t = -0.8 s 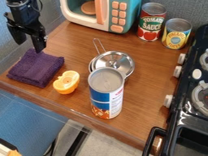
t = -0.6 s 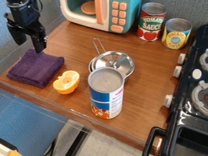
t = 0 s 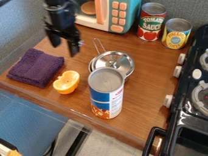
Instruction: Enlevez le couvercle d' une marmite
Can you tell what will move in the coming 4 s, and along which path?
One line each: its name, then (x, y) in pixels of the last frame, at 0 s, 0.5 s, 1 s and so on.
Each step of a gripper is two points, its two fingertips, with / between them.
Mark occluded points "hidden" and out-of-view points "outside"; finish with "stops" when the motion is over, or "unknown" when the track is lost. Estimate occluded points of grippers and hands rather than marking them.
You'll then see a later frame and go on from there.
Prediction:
round steel lid: (113, 64) (113, 64) (113, 64) (113, 66) (101, 66) (68, 64) (36, 62) (26, 64) (30, 69)
black robot gripper: (56, 46)/(74, 56) (98, 54)/(115, 65) (108, 64)/(124, 73) (109, 65)/(120, 70) (97, 65)/(104, 68) (65, 64)/(71, 66) (32, 63)/(38, 65) (21, 64)/(28, 67) (25, 68)/(31, 71)

